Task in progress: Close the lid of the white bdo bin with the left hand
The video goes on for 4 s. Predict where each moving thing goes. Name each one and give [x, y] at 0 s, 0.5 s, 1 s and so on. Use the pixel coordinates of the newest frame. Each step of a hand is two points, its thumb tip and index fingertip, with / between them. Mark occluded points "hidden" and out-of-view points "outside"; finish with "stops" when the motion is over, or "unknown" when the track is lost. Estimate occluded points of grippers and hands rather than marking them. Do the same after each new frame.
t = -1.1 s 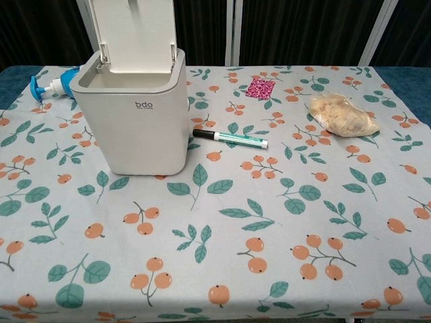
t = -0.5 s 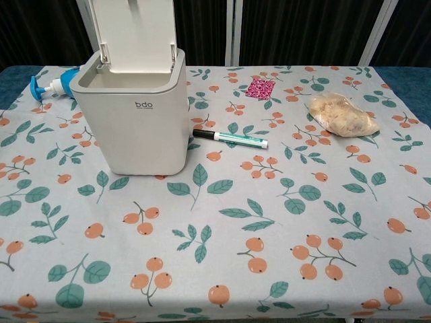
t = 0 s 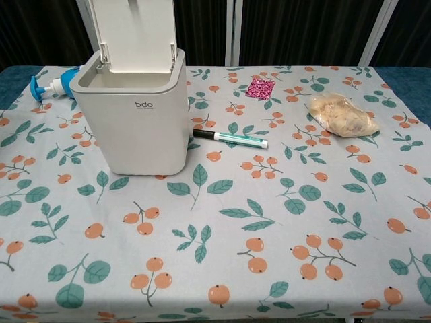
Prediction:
white bin lid: [135, 29] [135, 29] [135, 29] [133, 28] [127, 45] [129, 66] stops
left robot hand: outside outside outside [13, 8]/[93, 18] [37, 39]/[120, 26] [87, 87]/[139, 49] [97, 113]/[146, 68] [98, 122]/[147, 76] outside

